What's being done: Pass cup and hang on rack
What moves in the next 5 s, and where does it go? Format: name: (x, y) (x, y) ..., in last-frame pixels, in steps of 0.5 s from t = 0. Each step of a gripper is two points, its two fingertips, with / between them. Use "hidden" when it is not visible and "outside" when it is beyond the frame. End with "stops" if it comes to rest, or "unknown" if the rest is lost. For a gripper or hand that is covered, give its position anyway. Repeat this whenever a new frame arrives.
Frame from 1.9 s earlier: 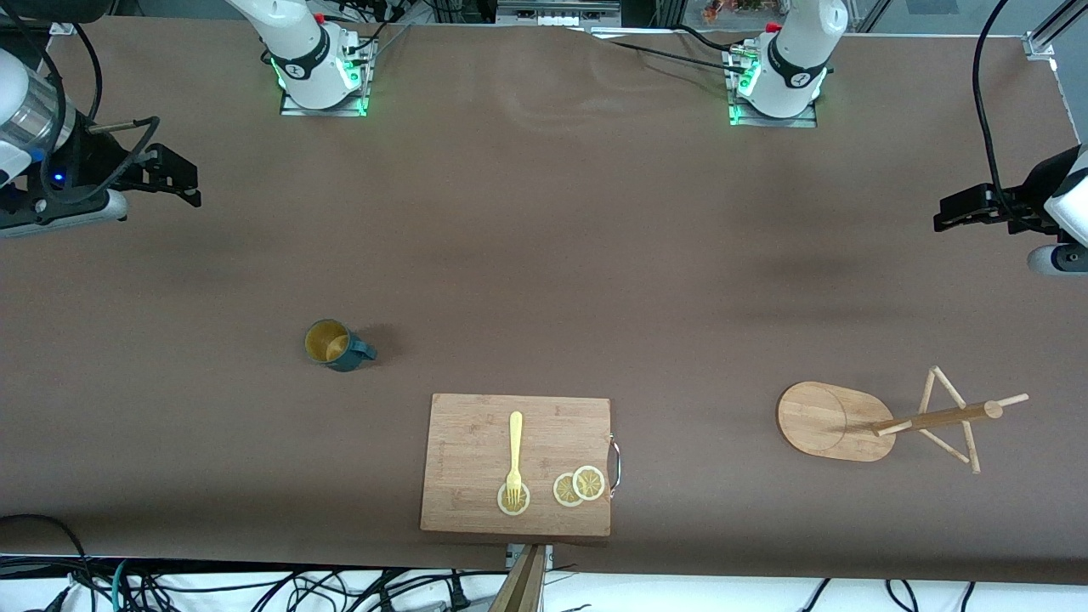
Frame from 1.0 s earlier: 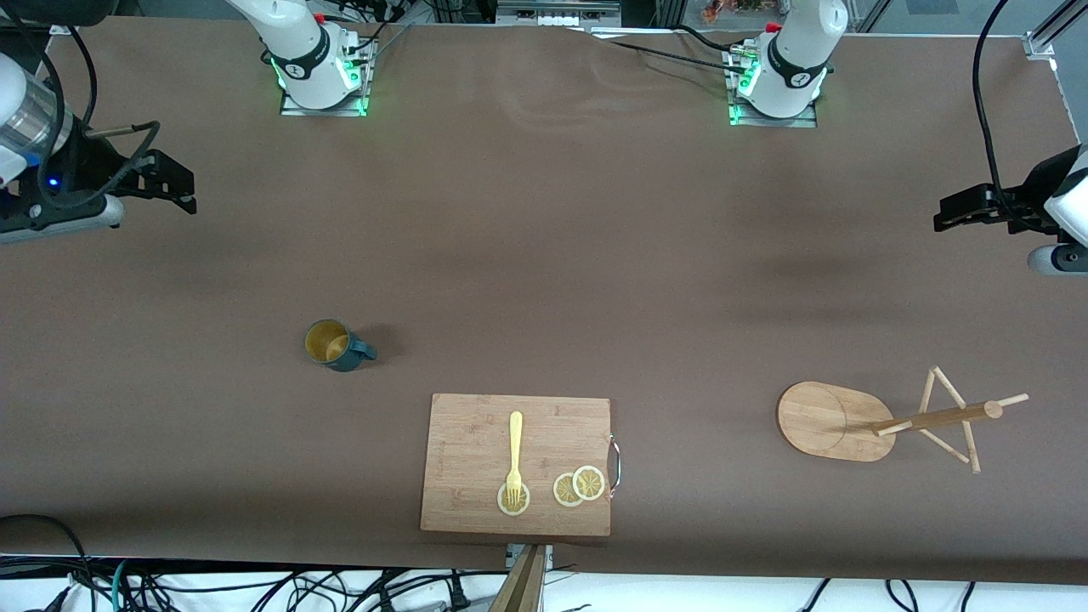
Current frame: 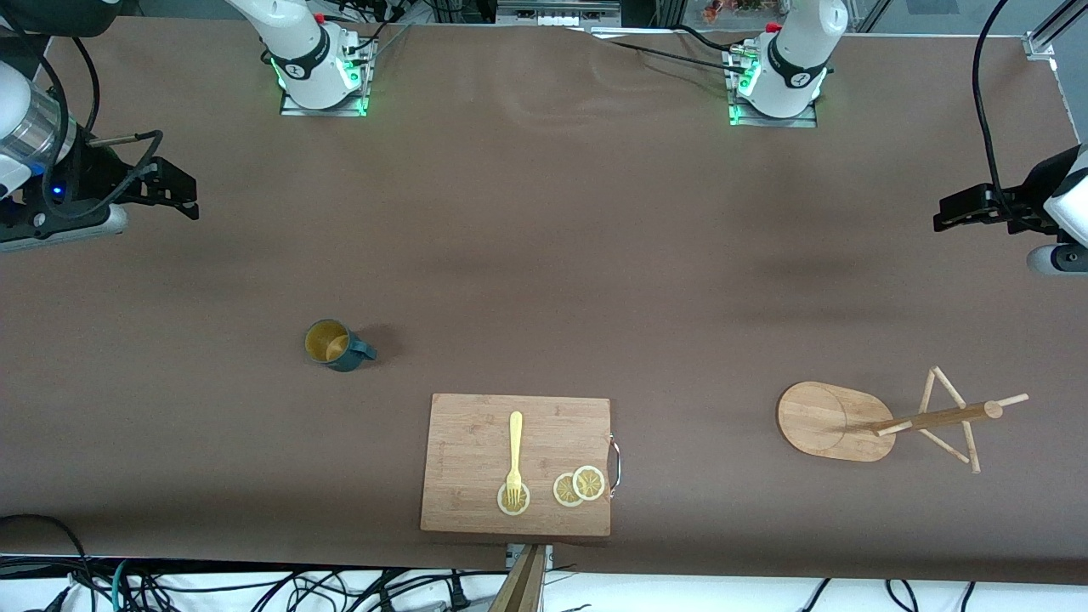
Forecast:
robot's right gripper: (124, 227)/(193, 214) (124, 227)/(193, 214) (133, 238)/(200, 225) (172, 264)/(232, 252) (204, 293)/(259, 283) (268, 320)/(316, 314) (280, 337)/(324, 331) (292, 343)/(326, 340) (303, 343)/(323, 342) (309, 343)/(321, 342) (318, 343)/(320, 343)

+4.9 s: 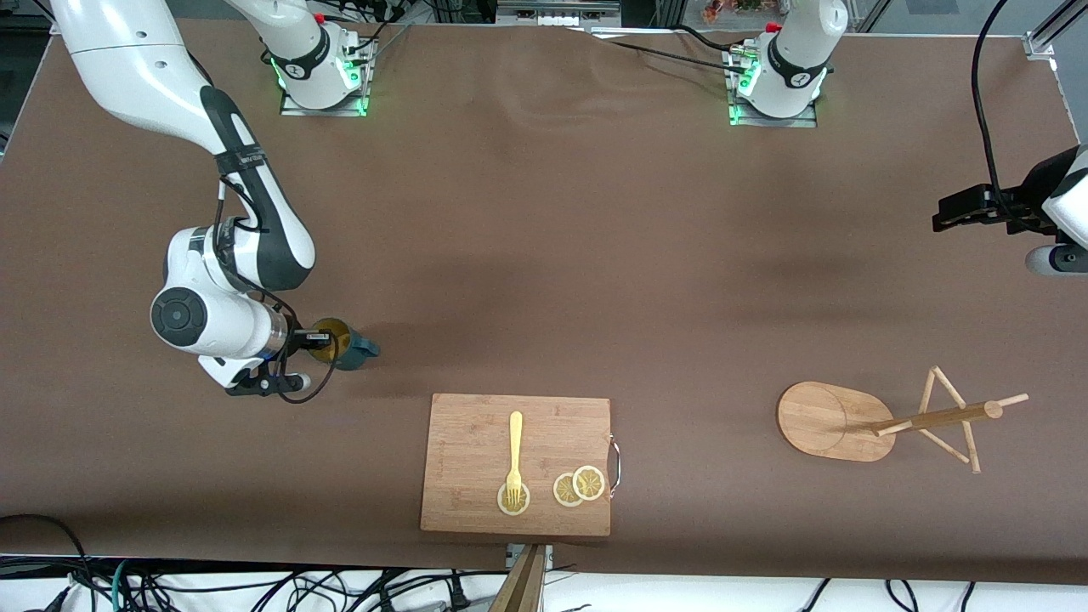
teal mug with yellow interior: (340, 343) (403, 325) (545, 256) (623, 220) stops
robot's left gripper: (936, 223)/(1004, 225) (934, 225)/(1001, 227) (927, 229)/(994, 232) (920, 232)/(986, 235) (887, 224)/(953, 233) (851, 203)/(902, 235) (810, 185)/(831, 237) (748, 207)/(759, 259) (715, 218)/(723, 266) (689, 205)/(696, 251) (676, 198)/(681, 242)
robot's right gripper: (316, 343)/(318, 343) (378, 326)/(380, 326) (514, 254)/(516, 254) (601, 213)/(603, 213) (604, 214)/(607, 214) (597, 212)/(619, 210) (525, 226)/(580, 224) (317, 279)/(377, 282) (182, 238)/(245, 236) (140, 237)/(203, 230) (130, 216)/(195, 208)

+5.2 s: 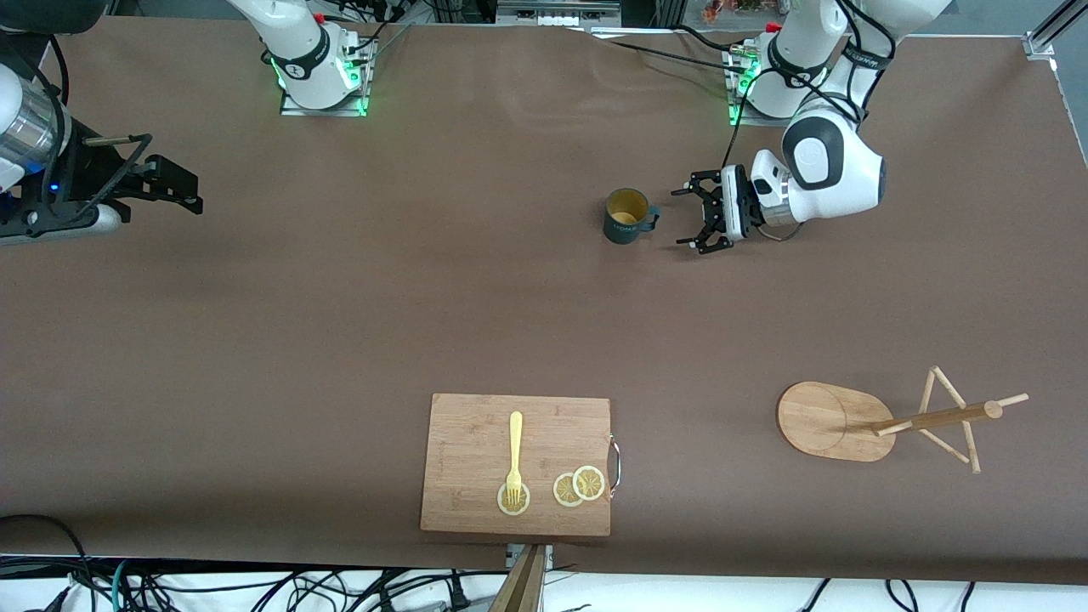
teal mug with yellow interior: (629, 216) (629, 216) (629, 216) (629, 216) (630, 219) (632, 226) (647, 235) (671, 243) (731, 256) (821, 278) (870, 310)
robot's left gripper: (673, 197)/(678, 241) (666, 200)/(671, 242) (659, 204)/(665, 245) (646, 202)/(654, 242) (643, 213)/(647, 234) (646, 222)/(648, 232) (653, 236)/(656, 246) (678, 236)/(682, 246) (746, 230)/(748, 239) (838, 244)/(836, 250) (874, 280)/(867, 283)

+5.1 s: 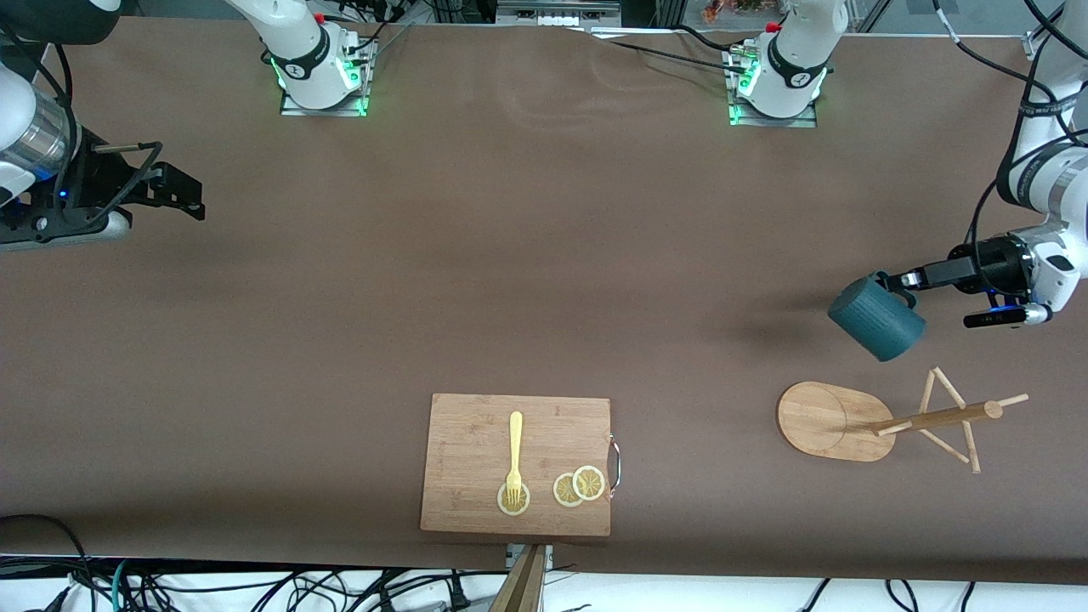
teal mug with yellow interior: (877, 316) (899, 338) (914, 348) (934, 355) (934, 366) (929, 375) stops
robot's left gripper: (881, 284)/(874, 286) (903, 305)/(893, 307) (917, 314)/(906, 316) (931, 322)/(920, 323) (935, 335)/(923, 336) (937, 340)/(917, 342) (939, 312)/(895, 321) (935, 272)/(905, 282) (950, 244)/(941, 256) (914, 257)/(940, 269) (903, 276)/(955, 295)

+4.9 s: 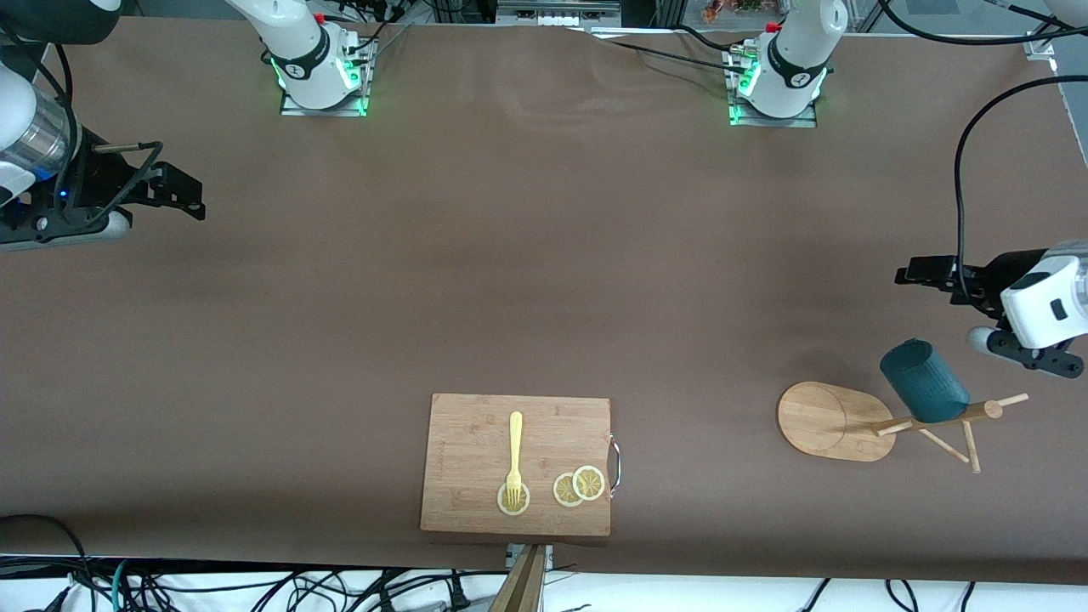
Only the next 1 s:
robot's left gripper: (899, 275)/(950, 294) (967, 259)/(1034, 279) (953, 194)/(1024, 205)

